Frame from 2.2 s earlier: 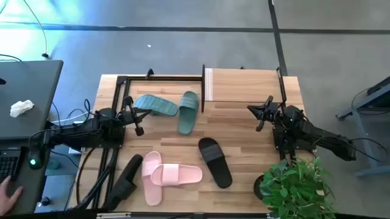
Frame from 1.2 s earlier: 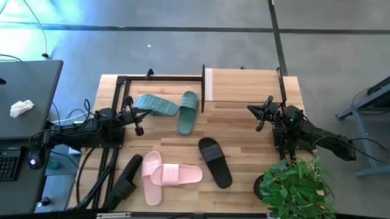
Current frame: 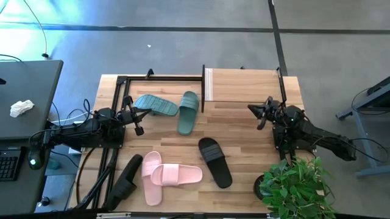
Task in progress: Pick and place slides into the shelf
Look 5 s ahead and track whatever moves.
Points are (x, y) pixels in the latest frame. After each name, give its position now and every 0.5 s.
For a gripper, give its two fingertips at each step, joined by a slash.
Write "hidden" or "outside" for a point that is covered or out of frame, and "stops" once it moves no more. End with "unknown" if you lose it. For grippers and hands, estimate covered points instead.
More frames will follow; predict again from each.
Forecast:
robot's right gripper: (248, 106)/(248, 106) (261, 96)/(261, 96) (279, 107)/(279, 107) (237, 121)/(237, 121) (220, 134)/(220, 134) (207, 151)/(207, 151) (214, 153)/(213, 149) (216, 162)/(214, 153) (216, 157)/(215, 150) (215, 150)/(215, 149) (218, 143)/(218, 143)

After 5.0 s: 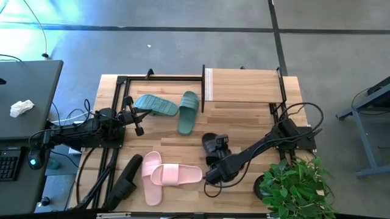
black slide sandal: (216, 158) (225, 142) (239, 130) (247, 127) (254, 125) stops
robot's right gripper: (218, 143)/(218, 143) (228, 130)/(228, 130) (245, 120)/(245, 120) (257, 117)/(257, 117) (261, 117)/(261, 117) (264, 118)/(264, 118) (259, 121)/(263, 117) (254, 121)/(259, 116) (233, 138)/(236, 133) (240, 145)/(244, 141) (241, 146)/(246, 141)

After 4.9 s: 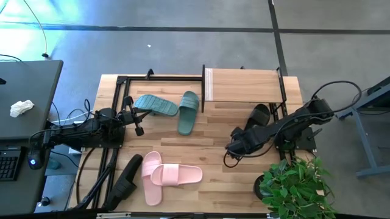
black slide sandal: (254, 125) (255, 125) (256, 124) (252, 117) (253, 112) (255, 109) (256, 103) (257, 101) (258, 100) stops
robot's right gripper: (241, 145)/(246, 140) (244, 147)/(247, 142) (248, 145)/(249, 143) (249, 137)/(249, 137) (251, 133)/(251, 132) (252, 128)/(252, 128) (252, 124)/(252, 124) (254, 120)/(254, 120) (255, 119)/(255, 119) (258, 120)/(259, 118) (260, 123)/(263, 118)

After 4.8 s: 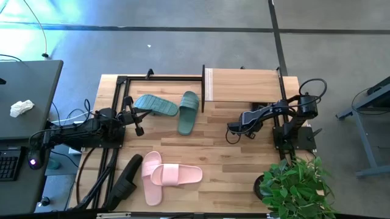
robot's left gripper: (153, 111)/(153, 111) (153, 111)/(153, 111) (153, 111)/(153, 111) (153, 111)/(153, 111) (153, 111)/(153, 111) (153, 111)/(153, 111) (152, 122)/(152, 122) (147, 119)/(147, 119) (140, 121)/(140, 121) (129, 142)/(129, 142) (127, 166)/(127, 166)
robot's right gripper: (259, 122)/(261, 118) (260, 124)/(264, 118) (248, 126)/(252, 120) (245, 122)/(245, 122) (253, 119)/(253, 119) (254, 117)/(254, 117) (245, 121)/(245, 121) (226, 123)/(226, 123) (226, 123)/(226, 123) (226, 127)/(226, 127) (224, 131)/(224, 131)

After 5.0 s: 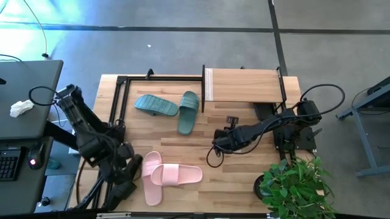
black slide sandal: (124, 182) (124, 182) (124, 182) (124, 182) (123, 183) (122, 181) (125, 173) (142, 154) (159, 139) (167, 130) (165, 129)
pink slide sandal: (152, 178) (152, 178) (152, 178) (152, 178) (155, 186) (156, 190) stops
pink slide sandal: (176, 175) (176, 175) (176, 175) (176, 175) (179, 180) (180, 183) stops
robot's left gripper: (127, 166)/(127, 166) (129, 171)/(130, 174) (127, 165)/(131, 174) (126, 166)/(131, 174) (128, 169)/(131, 175) (129, 170)/(131, 173) (130, 161)/(131, 164) (152, 144)/(152, 147) (173, 125)/(173, 128) (177, 120)/(176, 122) (175, 120)/(174, 122)
robot's right gripper: (224, 131)/(224, 131) (217, 132)/(217, 132) (217, 131)/(217, 131) (217, 131)/(217, 131) (217, 131)/(217, 131) (216, 129)/(216, 129) (215, 121)/(215, 121) (219, 123)/(219, 123) (219, 118)/(219, 118) (205, 125)/(205, 125) (199, 124)/(197, 124)

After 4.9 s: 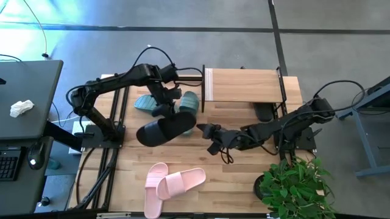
black slide sandal: (166, 129) (164, 130) (163, 130) (163, 130) (165, 128) (174, 126) (184, 124) (209, 127) (232, 129) (238, 122) (238, 112)
robot's left gripper: (176, 120)/(175, 121) (174, 121)/(173, 122) (174, 121)/(173, 123) (174, 121)/(173, 123) (177, 120)/(175, 123) (185, 111)/(180, 118) (186, 99)/(181, 107) (188, 93)/(182, 102) (188, 94)/(183, 104) (189, 96)/(184, 106) (189, 96)/(185, 107)
robot's right gripper: (199, 125)/(198, 125) (198, 128)/(194, 129) (194, 123)/(191, 124) (190, 122)/(187, 123) (189, 120)/(188, 120) (191, 118)/(190, 118) (202, 124)/(202, 124) (225, 134)/(225, 133) (246, 140)/(245, 139) (249, 136)/(250, 135) (243, 129)/(244, 127)

